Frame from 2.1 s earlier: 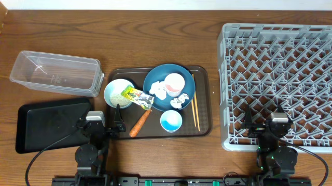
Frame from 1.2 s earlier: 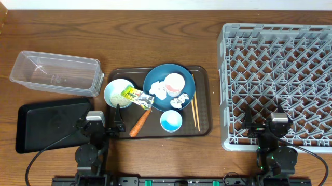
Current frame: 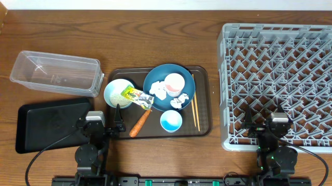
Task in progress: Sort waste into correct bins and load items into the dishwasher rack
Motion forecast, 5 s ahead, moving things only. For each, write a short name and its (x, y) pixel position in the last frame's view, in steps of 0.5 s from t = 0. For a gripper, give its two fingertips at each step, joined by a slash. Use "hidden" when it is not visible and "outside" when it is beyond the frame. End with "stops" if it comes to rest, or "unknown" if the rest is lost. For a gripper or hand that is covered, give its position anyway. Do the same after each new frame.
yellow snack wrapper: (137, 98) (137, 98) (137, 98) (137, 98) (137, 98) (138, 100) (138, 102) (123, 90) (81, 67) (78, 81) hidden
robot's left gripper: (92, 106)/(118, 106) (94, 112)/(119, 109) (96, 104)/(121, 101) (101, 104)/(126, 98) (115, 105)/(136, 94) (130, 110)/(146, 102) (138, 107)/(139, 107) (120, 88)/(120, 88) (73, 69)/(74, 68) (68, 77)/(79, 67) (113, 75)/(127, 70)
robot's right gripper: (248, 105)/(277, 106) (247, 106)/(276, 106) (251, 101)/(282, 102) (249, 97)/(280, 97) stops

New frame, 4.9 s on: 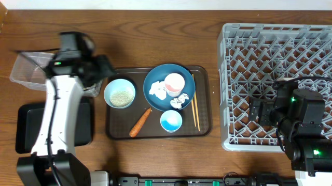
pink cup: (174, 85) (174, 85) (174, 85) (176, 86) (166, 67) (174, 63) (191, 70) (201, 75) (206, 77) (207, 78) (244, 79)
robot's left gripper: (102, 74)/(116, 68) (142, 76)/(157, 75) (161, 80)/(174, 80) (168, 84)/(169, 84) (157, 73)/(158, 73) (163, 67)/(163, 67) (178, 74)/(178, 74) (191, 80)/(191, 79) (195, 83)/(196, 83) (194, 82)/(197, 79) (143, 80)/(147, 77)
robot's right gripper: (249, 99)/(280, 99) (249, 100)/(280, 101) (249, 101)/(280, 101) (249, 101)/(280, 101) (250, 93)/(281, 93) (213, 84)/(229, 71) (209, 91)/(210, 71) (209, 90)/(210, 72) (207, 89)/(207, 74) (207, 88)/(207, 75) (220, 75)/(226, 72)

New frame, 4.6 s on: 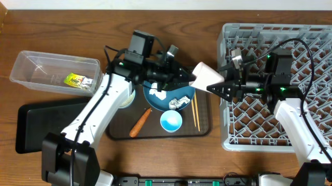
pink cup: (206, 78) (253, 80) (299, 82) (329, 106) (329, 100) (326, 102) (323, 104) hidden hidden hidden hidden
light blue cup: (171, 121) (171, 121) (171, 121) (171, 121) (171, 121) (171, 121) (171, 121) (171, 121) (170, 122) (169, 122) (163, 92)
robot's left gripper: (191, 81)/(194, 78) (132, 79)/(136, 77) (105, 79)/(110, 76) (104, 80)/(109, 78) (104, 82)/(110, 79) (104, 82)/(110, 79) (102, 83)/(112, 78) (122, 92)/(134, 90) (148, 117)/(160, 117) (160, 123)/(163, 123) (154, 104)/(154, 104)
robot's right gripper: (207, 86)/(208, 75) (229, 74)/(238, 74) (297, 82)/(315, 91) (330, 100)/outside (330, 94)/outside (328, 93)/outside (315, 82)/(329, 97) (249, 77)/(266, 80) (235, 83)/(253, 82) (236, 83)/(255, 82) (238, 83)/(259, 82)

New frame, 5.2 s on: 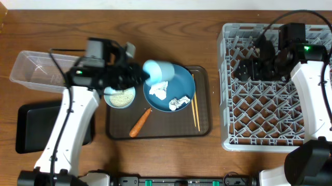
light blue cup: (158, 72) (174, 56) (180, 59) (183, 61) (194, 62) (248, 68) (285, 79) (297, 99) (305, 117) (300, 117) (302, 116)
robot's left gripper: (149, 73)/(149, 73) (167, 62)/(167, 62) (174, 67)/(174, 67) (175, 68)/(175, 67) (173, 70)/(175, 65) (129, 87)/(140, 84) (111, 88)/(125, 85) (110, 91)/(125, 87) (110, 91)/(125, 87) (109, 91)/(126, 87) (114, 87)/(131, 83)
robot's right gripper: (232, 72)/(253, 72) (194, 74)/(196, 58) (190, 72)/(190, 51) (186, 71)/(184, 55) (185, 69)/(185, 55) (226, 64)/(239, 60) (296, 87)/(315, 93) (307, 109)/(326, 118) (301, 112)/(318, 121) (292, 107)/(319, 123) (260, 75)/(287, 81)

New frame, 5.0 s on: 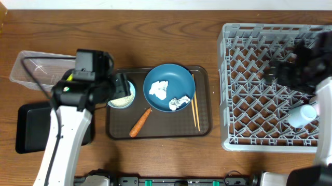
crumpled white napkin: (159, 90) (159, 90) hidden hidden (136, 73) (96, 56) hidden (81, 72) stops
robot's left gripper: (114, 87)/(131, 83) (149, 83)/(165, 84) (151, 91)/(165, 93) (158, 94)/(163, 95) (155, 84)/(157, 85) (83, 65)/(85, 63) (74, 73)/(87, 66) (128, 75)/(141, 73) (163, 98)/(175, 101) (174, 104)/(177, 105) (162, 96)/(162, 96)
robot's right gripper: (260, 75)/(287, 81) (241, 79)/(268, 80) stops

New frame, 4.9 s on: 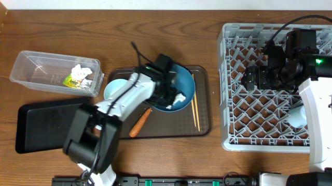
small twisted white paper: (175, 101) hidden hidden hidden hidden (89, 77) stops
dark blue plate: (169, 88) (169, 88) (169, 88) (169, 88) (169, 88) (169, 88) (169, 87) (179, 80) (235, 52) (280, 30) hidden
robot's left gripper: (168, 103)/(169, 103) (106, 58)/(106, 58) (70, 69)/(80, 64) (82, 82)/(95, 75) (88, 106)/(102, 99) stops
robot's right gripper: (242, 81)/(268, 81) (242, 81)/(269, 81) (242, 81)/(269, 81) (239, 73)/(265, 73) (193, 69)/(216, 63) (188, 81)/(201, 78) (191, 81)/(197, 81) (192, 82)/(192, 82) (246, 36)/(246, 36) outside outside

